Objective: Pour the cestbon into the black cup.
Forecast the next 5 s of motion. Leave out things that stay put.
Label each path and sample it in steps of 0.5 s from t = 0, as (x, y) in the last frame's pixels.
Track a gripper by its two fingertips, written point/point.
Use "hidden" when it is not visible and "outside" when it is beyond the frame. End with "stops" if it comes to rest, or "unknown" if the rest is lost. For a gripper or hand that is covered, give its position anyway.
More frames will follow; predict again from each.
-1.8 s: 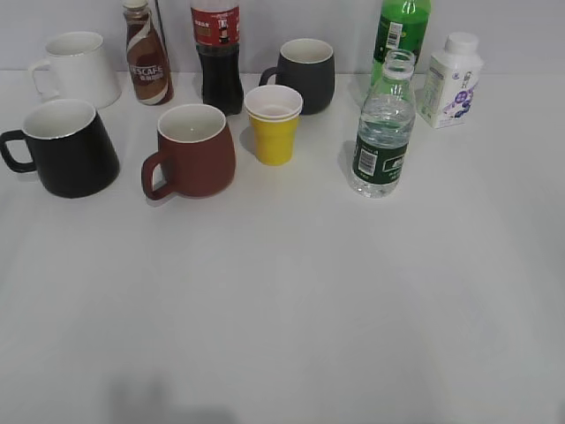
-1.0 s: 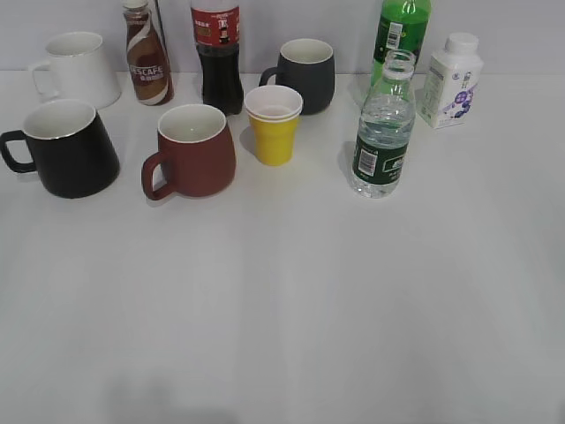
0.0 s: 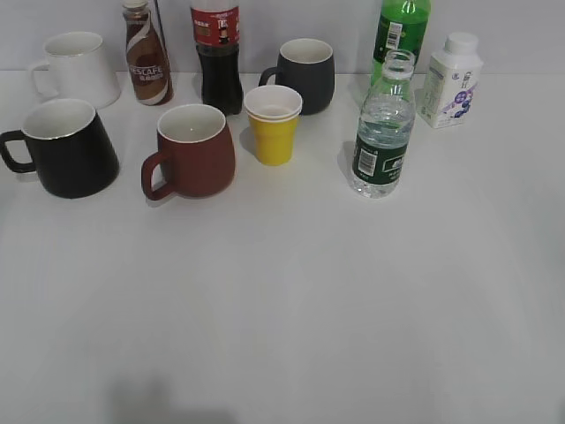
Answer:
black mug: (64, 148) (64, 148) (64, 148) (64, 148) (63, 148) (53, 135) (36, 102) (25, 78) (27, 82) (33, 88) (35, 90)
clear Cestbon water bottle: (384, 127) (384, 127) (384, 127) (384, 127) (384, 127) (384, 127) (384, 127) (384, 127) (384, 127) (386, 125) (370, 104)
left gripper: outside outside (26, 212)/(18, 176) (26, 192)/(14, 158) (33, 175)/(21, 148) (26, 158)/(12, 135) (11, 134)/(0, 113) outside outside outside outside
right gripper: outside outside outside outside outside outside outside outside (406, 166)/(462, 154) (363, 158)/(418, 144) (343, 143)/(396, 130)

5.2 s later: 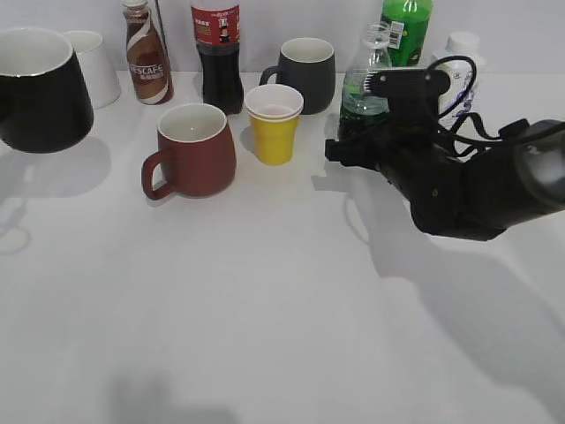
black mug: (35, 90) (35, 90) (35, 89) (59, 91) (175, 154) (211, 177) (209, 176) (208, 175) (207, 174) (197, 162) (164, 120)
clear Cestbon water bottle: (365, 97) (364, 94) (363, 94) (359, 90) (306, 50) (308, 52) (305, 40) (302, 28) (300, 21) (309, 22) (339, 30)
left gripper: outside outside outside (25, 113)/(15, 88) (139, 166)/(137, 99) (176, 185)/(178, 118) (174, 185)/(175, 118) (172, 184)/(173, 118) (171, 183)/(171, 118) (162, 172)/(160, 111) (130, 135)/(121, 87)
right gripper: (337, 138)/(390, 125) (338, 134)/(390, 122) (325, 113)/(384, 102) (330, 120)/(384, 105) (296, 89)/(331, 50) (331, 81)/(330, 26) (331, 65)/(328, 16) (331, 50)/(326, 7) (331, 42)/(325, 1) (329, 44)/(333, 7) (321, 55)/(361, 29)

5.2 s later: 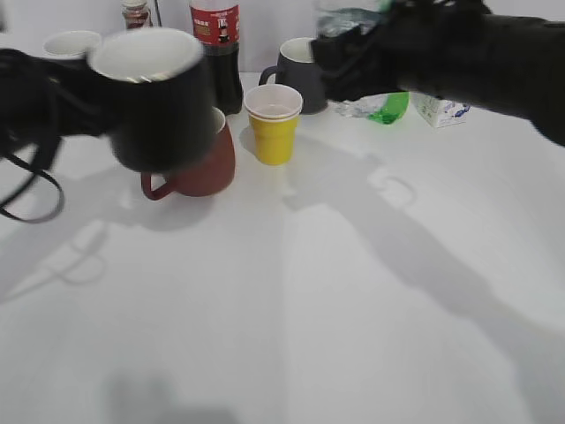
black mug: (148, 100) (69, 100) (59, 117) (67, 140) (75, 162) stops
clear Cestbon water bottle: (353, 34) (394, 69) (402, 78) (402, 80) (402, 82) (420, 96) (439, 109) (436, 122) (418, 134) stops
left gripper: (115, 117)/(102, 75) (43, 121)/(32, 92) (34, 143)/(23, 115) (42, 168)/(30, 139) (49, 194)/(37, 163) (40, 207)/(31, 173) (30, 220)/(25, 184) (18, 215)/(16, 171) (4, 198)/(5, 143) outside outside
right gripper: (318, 60)/(375, 40) (358, 95)/(416, 79) (367, 104)/(424, 88) (367, 106)/(424, 90) (367, 108)/(425, 92) (385, 123)/(442, 108) (403, 139)/(459, 124) (401, 140)/(458, 127) (384, 131)/(443, 122) (424, 42)/(486, 35) outside

